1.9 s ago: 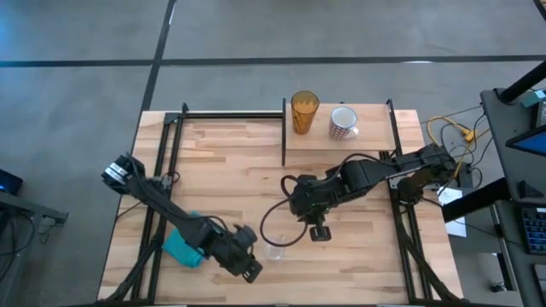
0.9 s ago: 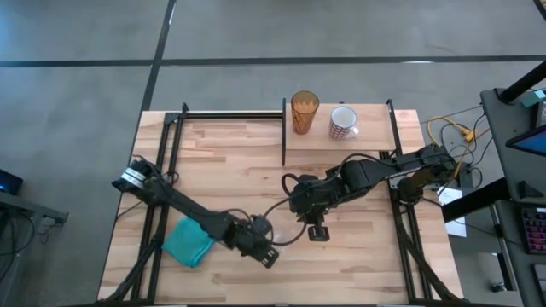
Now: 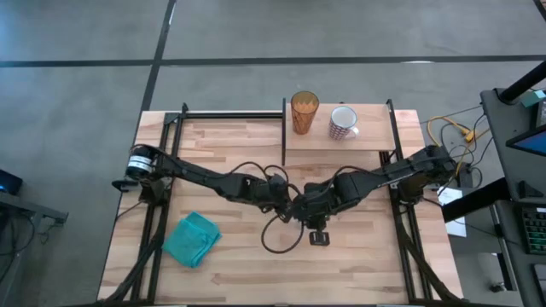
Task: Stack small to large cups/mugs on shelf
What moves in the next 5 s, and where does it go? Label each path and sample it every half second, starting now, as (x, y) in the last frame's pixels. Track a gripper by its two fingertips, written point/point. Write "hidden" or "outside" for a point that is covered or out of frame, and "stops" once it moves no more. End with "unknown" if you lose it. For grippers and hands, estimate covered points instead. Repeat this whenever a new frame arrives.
robot's left gripper: (288, 204)/(290, 205) (286, 197)/(288, 199) (271, 180)/(272, 182) (264, 172)/(265, 174) stops
robot's right gripper: (306, 224)/(305, 221) (300, 228)/(300, 225) (294, 230)/(296, 222) (297, 226)/(301, 221) (301, 230)/(303, 224) (306, 230)/(307, 224) (307, 227)/(307, 225) (320, 219)/(320, 219) (338, 199)/(338, 199) (359, 175)/(359, 175) (370, 152)/(370, 152)

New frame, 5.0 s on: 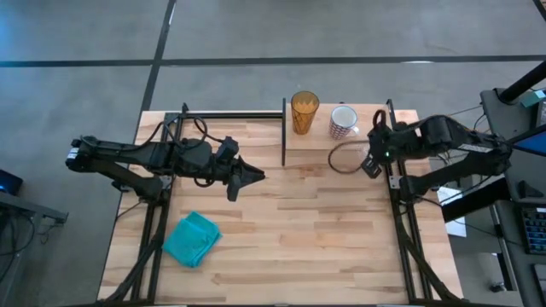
clear glass cup: (371, 152) (374, 138) (375, 129) (374, 127) (373, 125) (373, 125) (374, 125) stops
robot's right gripper: (370, 152)/(370, 152) (375, 143)/(375, 143) (379, 136)/(379, 136) (374, 132)/(374, 132) (372, 132)/(372, 132) (373, 131)/(373, 131) (376, 131)/(376, 131) (380, 134)/(382, 130) stops

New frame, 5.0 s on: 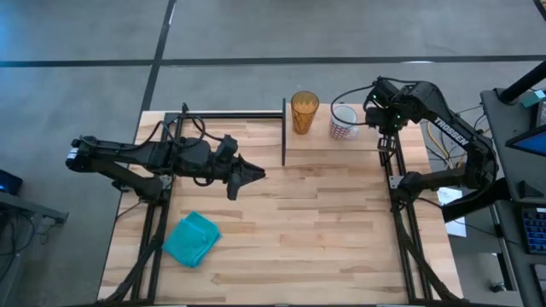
robot's left gripper: (265, 171)/(266, 174) (265, 173)/(266, 175) (265, 173)/(266, 175) (265, 173)/(266, 176) (265, 174)/(266, 176) (264, 172)/(265, 174) (259, 158)/(259, 161) (246, 135)/(246, 139) (231, 108)/(233, 111) (222, 101)/(224, 104) (226, 101)/(228, 104)
robot's right gripper: (382, 131)/(382, 131) (379, 134)/(379, 134) (381, 135)/(381, 132) (382, 131)/(383, 127) (391, 130)/(392, 126) (391, 136)/(393, 133) (416, 141)/(415, 138) (404, 135)/(403, 132) (391, 108)/(392, 105) (362, 105)/(363, 103) (357, 145)/(357, 144)

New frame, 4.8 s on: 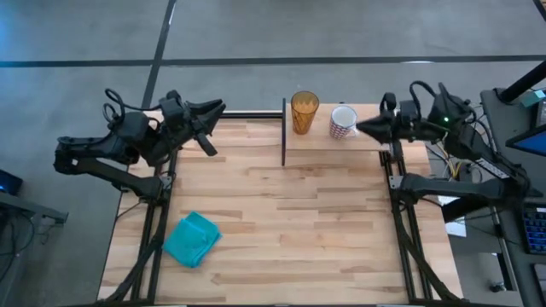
robot's left gripper: (222, 100)/(225, 103) (240, 115)/(242, 119) (250, 134)/(251, 137) (229, 141)/(231, 143) (214, 125)/(217, 127) (203, 136)/(205, 139) (210, 157)/(211, 160) (211, 165)/(211, 168) (214, 172)/(214, 174) stops
robot's right gripper: (355, 124)/(355, 123) (365, 166)/(364, 165) (358, 171)/(358, 170) (365, 173)/(364, 172) (362, 168)/(362, 166) (379, 174)/(378, 173) (378, 191)/(377, 189) (365, 194)/(364, 193) (364, 195)/(363, 194) (358, 196)/(357, 195) (351, 193)/(351, 193)

